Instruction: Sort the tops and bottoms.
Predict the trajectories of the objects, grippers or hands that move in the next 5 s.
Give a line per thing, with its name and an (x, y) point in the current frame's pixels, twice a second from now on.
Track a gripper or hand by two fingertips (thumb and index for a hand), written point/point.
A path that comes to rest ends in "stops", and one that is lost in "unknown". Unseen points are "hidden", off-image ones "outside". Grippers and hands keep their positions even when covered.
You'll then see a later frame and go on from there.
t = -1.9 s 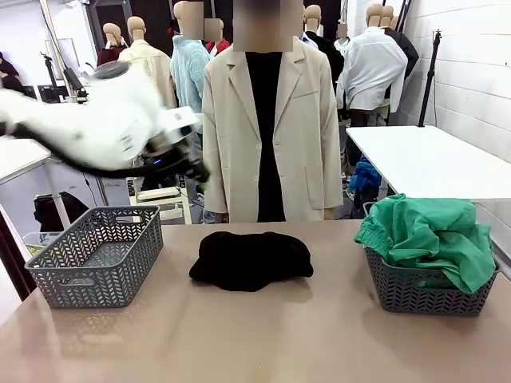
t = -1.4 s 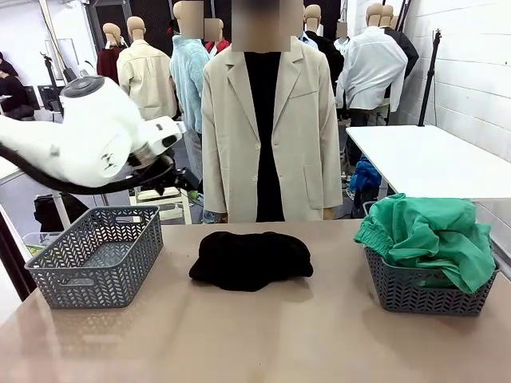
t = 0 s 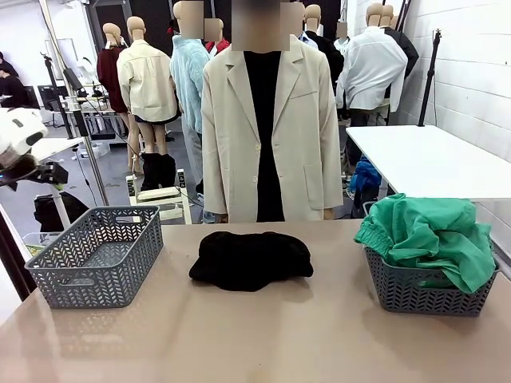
robot's left gripper: (60, 187)/(18, 187) (68, 189)/(29, 190) (63, 189)/(23, 189) stops
robot's right gripper: outside outside outside/(494, 80) (378, 116)/(356, 129) (367, 121)/(345, 136) (362, 125)/(341, 139) (296, 182)/(281, 192) (284, 211)/(270, 220) (278, 223)/(265, 233) (278, 224)/(265, 233) (277, 238)/(264, 249)

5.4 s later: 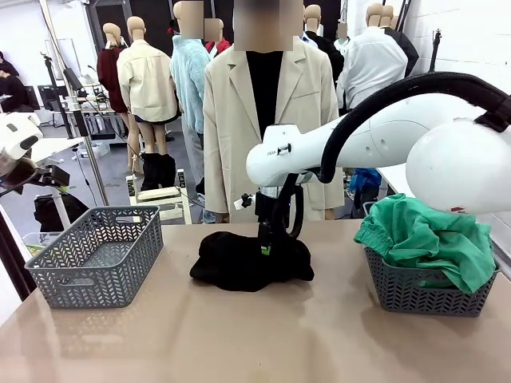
black garment: (251, 262) (250, 261) (250, 260) (261, 234) (272, 194) (258, 158) (253, 136) stops
hand on the right: (327, 223)/(330, 230) (327, 223)/(330, 230) (327, 223)/(330, 230) (327, 223)/(330, 230) (327, 223)/(330, 230) (327, 223)/(330, 230) (327, 223)/(330, 230) (337, 212)/(342, 218) (363, 187)/(373, 190) (390, 161)/(404, 161) (402, 151)/(417, 150)
robot's right gripper: (278, 246)/(264, 258) (273, 249)/(264, 256) (269, 252)/(267, 253) (271, 224)/(269, 225) (277, 131)/(274, 133) (271, 74)/(267, 76) (265, 59)/(261, 61) stops

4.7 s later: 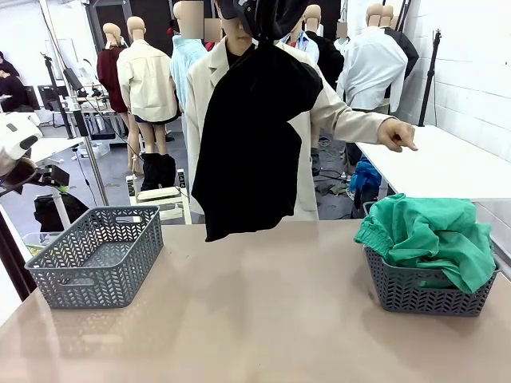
black garment: (252, 140) (255, 136) (292, 117) (425, 101) (432, 132) (415, 163) (410, 175) (411, 184) (413, 194) (414, 203) (416, 203)
hand on the right: (400, 151)/(417, 149) (402, 150)/(416, 149) (398, 143)/(411, 142) (394, 136)/(409, 137) (394, 134)/(408, 136) (394, 135)/(408, 136) (393, 137)/(406, 137) stops
robot's right gripper: (266, 60)/(261, 62) (266, 60)/(261, 62) (309, 18)/(304, 19) outside (459, 63)/(454, 63) (424, 140)/(419, 140) (431, 127)/(426, 127) (437, 188)/(432, 189) (432, 209)/(427, 209) (449, 179)/(422, 181) (481, 129)/(432, 131)

